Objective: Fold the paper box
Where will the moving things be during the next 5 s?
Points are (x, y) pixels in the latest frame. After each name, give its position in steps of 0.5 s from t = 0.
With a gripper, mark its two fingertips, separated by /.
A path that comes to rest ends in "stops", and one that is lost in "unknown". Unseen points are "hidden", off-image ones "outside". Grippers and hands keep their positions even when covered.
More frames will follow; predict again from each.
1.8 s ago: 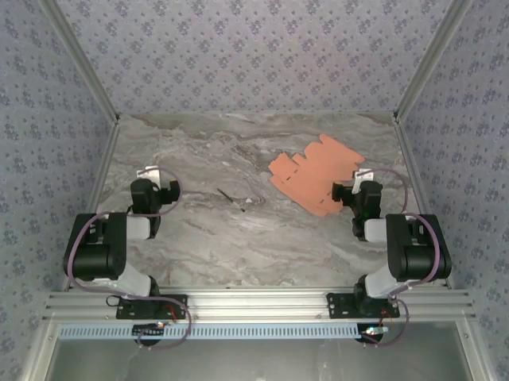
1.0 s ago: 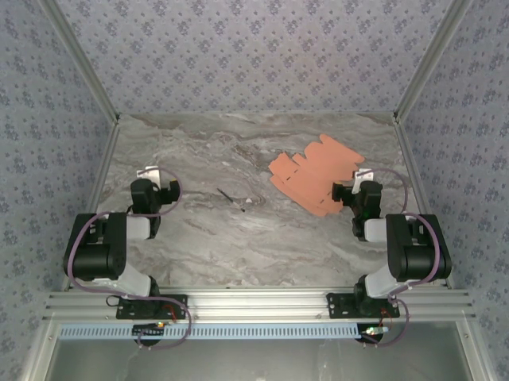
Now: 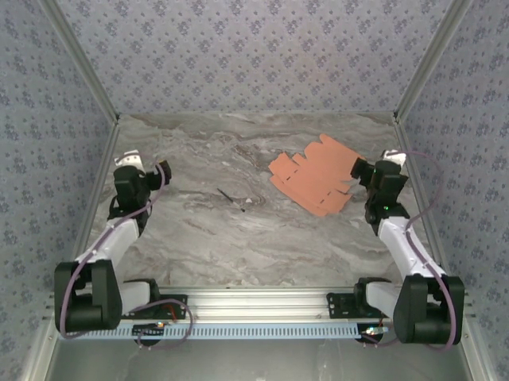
orange cardboard box blank: (317, 175) (317, 175) (314, 175) (308, 169) (293, 157) (269, 163) (262, 175) (263, 180) (266, 176) (269, 161) (267, 148)
robot's left gripper: (134, 170)/(162, 163) (208, 190)/(231, 190) (224, 191)/(241, 192) (238, 187)/(252, 184) (238, 168)/(255, 176) (259, 144)/(266, 167) (260, 144)/(259, 170) (254, 149)/(252, 168) (257, 157)/(257, 158) (245, 146)/(245, 146) (230, 141)/(230, 141)
robot's right gripper: (364, 161)/(392, 173) (348, 189)/(366, 200) (338, 195)/(343, 199) (333, 192)/(333, 192) (324, 161)/(324, 161) (307, 158)/(307, 158) (300, 170)/(300, 170) (304, 173)/(304, 173) (306, 169)/(308, 165) (323, 157)/(343, 140) (311, 149)/(326, 133)

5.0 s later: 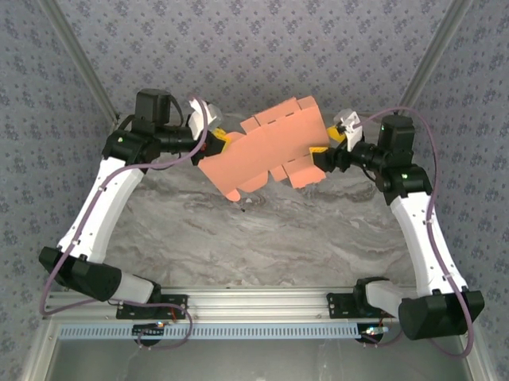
orange cardboard box blank: (267, 148) (269, 148) (271, 148) (272, 149) (273, 151) (273, 155) (273, 158) (272, 159) (270, 164) stops
robot's left gripper: (230, 141)/(230, 141) (231, 140)/(231, 140) (233, 142)/(233, 142) (233, 142)/(233, 142) (233, 140)/(237, 153) (242, 126)/(248, 152) (259, 133)/(260, 143) (261, 139)/(261, 139) (265, 138)/(265, 138) stops
robot's right gripper: (311, 149)/(326, 133) (313, 142)/(317, 136) (316, 140)/(320, 134) (320, 135)/(320, 134) (320, 142)/(320, 141) (316, 149)/(316, 148) (314, 151)/(314, 150) (315, 147)/(315, 146) (315, 141)/(315, 140) stops

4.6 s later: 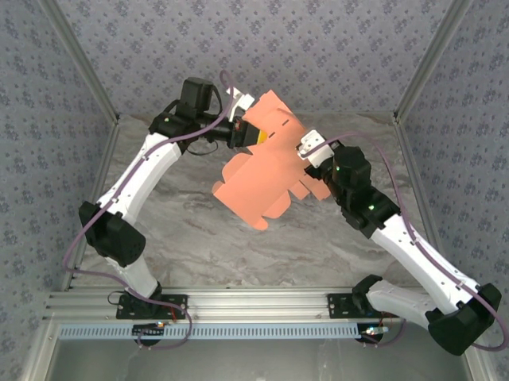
orange cardboard box blank: (269, 164) (266, 168) (264, 172) (262, 176) (262, 180) (283, 192) (290, 202) (291, 202) (290, 203) stops
robot's left gripper: (265, 136)/(265, 136) (265, 137)/(265, 137) (261, 142)/(261, 142) (256, 148)/(257, 148) (255, 152)/(255, 152) (236, 171)/(245, 173) (254, 191)/(264, 197) (284, 201)/(288, 202) (290, 203)/(293, 203) (294, 203)/(297, 203) (294, 201)/(297, 201)
robot's right gripper: (314, 139)/(315, 139) (314, 141)/(314, 140) (309, 145)/(309, 145) (304, 149)/(304, 149) (304, 154)/(304, 154) (309, 180)/(309, 180) (316, 183)/(316, 183) (318, 184)/(318, 184) (317, 184)/(317, 184) (313, 186)/(313, 186) (308, 187)/(309, 186)

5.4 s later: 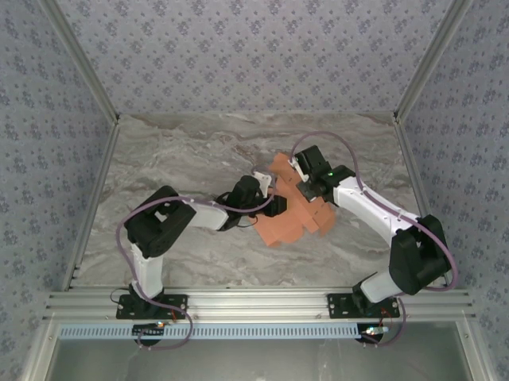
orange cardboard box blank: (290, 203) (287, 206) (285, 208) (285, 207) (285, 205) (283, 206) (279, 204) (275, 202) (272, 202) stops
robot's left gripper: (283, 201)/(288, 202) (272, 211)/(273, 211) (272, 210)/(273, 210) (272, 209)/(272, 209) (271, 210)/(272, 209) (269, 207)/(272, 207) (255, 188)/(265, 190) (248, 165)/(259, 169) (254, 159)/(265, 163) (263, 159)/(270, 163) (272, 166)/(279, 170)
robot's right gripper: (313, 183)/(313, 182) (308, 182)/(308, 182) (294, 192)/(294, 191) (295, 189)/(295, 189) (299, 184)/(299, 184) (299, 183)/(299, 183) (300, 175)/(300, 175) (293, 179)/(294, 179) stops

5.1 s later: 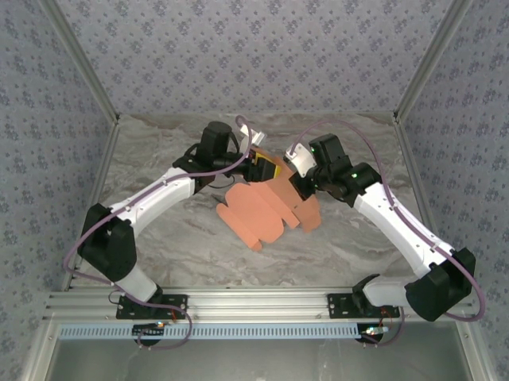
orange cardboard box blank: (269, 198) (270, 197) (270, 196) (269, 196) (268, 195) (266, 193) (268, 192) (273, 195) (281, 199) (288, 206) (290, 204)
robot's left gripper: (273, 165)/(280, 170) (259, 169)/(267, 175) (242, 179)/(252, 186) (239, 172)/(251, 180) (242, 173)/(253, 180) (247, 181)/(255, 187) (255, 182)/(263, 189) (257, 184)/(266, 191) (233, 179)/(244, 185) (218, 178)/(231, 180) (226, 168)/(237, 171)

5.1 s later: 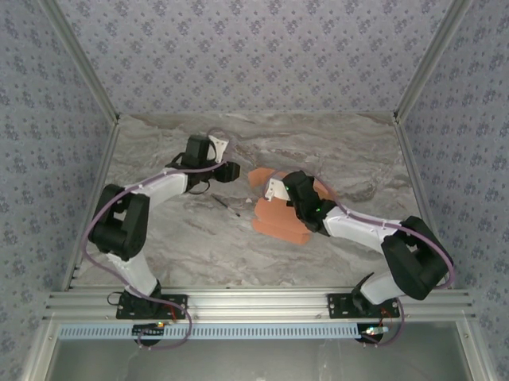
robot's left gripper: (228, 167)/(239, 170) (239, 167)/(247, 170) (249, 167)/(256, 171) (260, 172)/(265, 177) (267, 174)/(272, 179) (271, 174)/(276, 179) (271, 172)/(277, 179) (271, 171)/(278, 178) stops
robot's right gripper: (295, 177)/(295, 177) (297, 173)/(297, 173) (301, 172)/(301, 171) stops

